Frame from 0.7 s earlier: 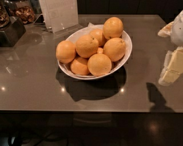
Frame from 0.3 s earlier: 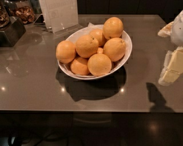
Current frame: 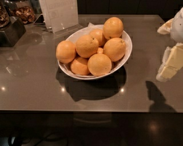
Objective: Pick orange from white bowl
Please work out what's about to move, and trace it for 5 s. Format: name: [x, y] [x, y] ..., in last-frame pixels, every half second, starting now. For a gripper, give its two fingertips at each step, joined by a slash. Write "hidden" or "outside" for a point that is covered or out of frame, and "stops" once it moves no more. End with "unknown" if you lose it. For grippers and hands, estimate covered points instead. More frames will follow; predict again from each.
white robot gripper with cream fingers: [160, 79]/[158, 31] [147, 60]/[150, 20] [140, 53]/[145, 17] [135, 51]/[141, 18] [120, 44]/[127, 17] [118, 43]/[125, 16] [115, 41]/[122, 17] [111, 39]/[117, 18] [107, 37]/[113, 18] stops

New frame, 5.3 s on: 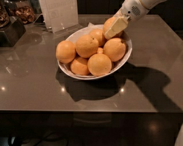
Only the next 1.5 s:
orange: [113, 28] [113, 25] [116, 24] [120, 26]
white robot gripper with cream fingers: [107, 36]/[112, 20] [106, 33]/[111, 15] [110, 32]/[114, 13] [114, 34]/[118, 13]

